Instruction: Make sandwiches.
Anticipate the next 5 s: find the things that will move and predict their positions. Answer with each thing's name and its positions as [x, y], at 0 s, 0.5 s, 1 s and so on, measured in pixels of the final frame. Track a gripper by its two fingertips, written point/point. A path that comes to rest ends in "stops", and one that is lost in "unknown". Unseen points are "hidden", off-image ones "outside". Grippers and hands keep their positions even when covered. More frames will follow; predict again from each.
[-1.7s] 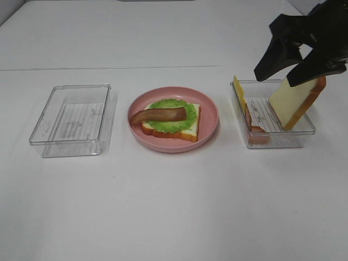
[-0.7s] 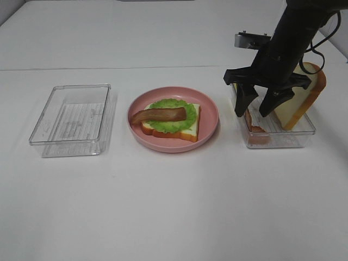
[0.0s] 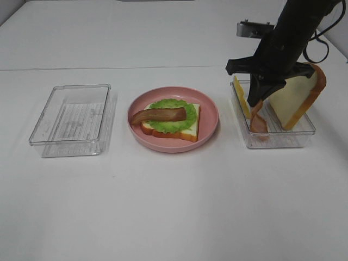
bacon strip: [258, 120] [210, 92] [161, 65] [158, 77] [162, 95] [166, 112] [168, 113] stops
black robot gripper: [251, 105]/[255, 104] [206, 75]/[210, 75] [161, 44]/[165, 46] [164, 61]/[168, 62] [174, 86]/[178, 85] [183, 108]/[189, 107] [183, 98]/[206, 98] [201, 75]/[235, 71] [221, 67]/[255, 61] [224, 79]/[252, 75] [226, 88]/[248, 85]

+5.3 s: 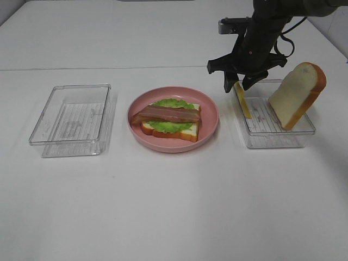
yellow cheese slice: [242, 97] [237, 83] [233, 69] [225, 56] [181, 71] [139, 86] [153, 103] [168, 108] [173, 115] stops
black robot gripper: [227, 92]/[245, 90] [228, 76]/[241, 74] [228, 60]/[236, 59] [225, 46]/[229, 45] [179, 59]/[183, 59] [138, 72]/[141, 73] [154, 92]/[158, 92] [176, 96]/[181, 95] [167, 93]/[200, 91] [233, 41]/[269, 43] [309, 41]/[347, 42]

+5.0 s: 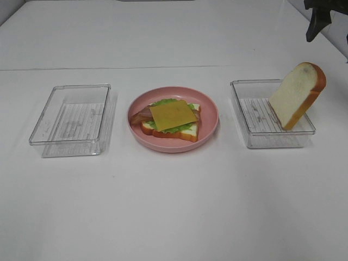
white bread slice: [297, 96] [297, 96] [277, 84] [250, 69] [219, 59] [167, 76] [162, 89] [164, 102] [168, 106] stops
black robot gripper: [309, 41]/[347, 42] [299, 76]/[333, 77] [280, 70]/[308, 72] [259, 54]/[281, 57] [233, 43]/[249, 48] [180, 64]/[196, 70] [176, 80]/[190, 88] [175, 93]/[191, 103] [176, 91]/[202, 112] [213, 92]/[246, 101] [259, 95]/[298, 95]

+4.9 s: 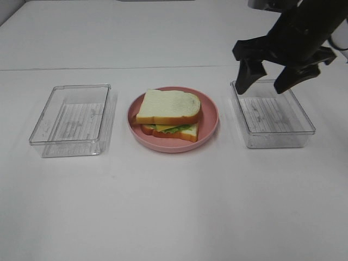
black robot gripper: [239, 94]/[278, 92] [309, 98]/[347, 101] outside outside outside outside outside outside outside outside outside

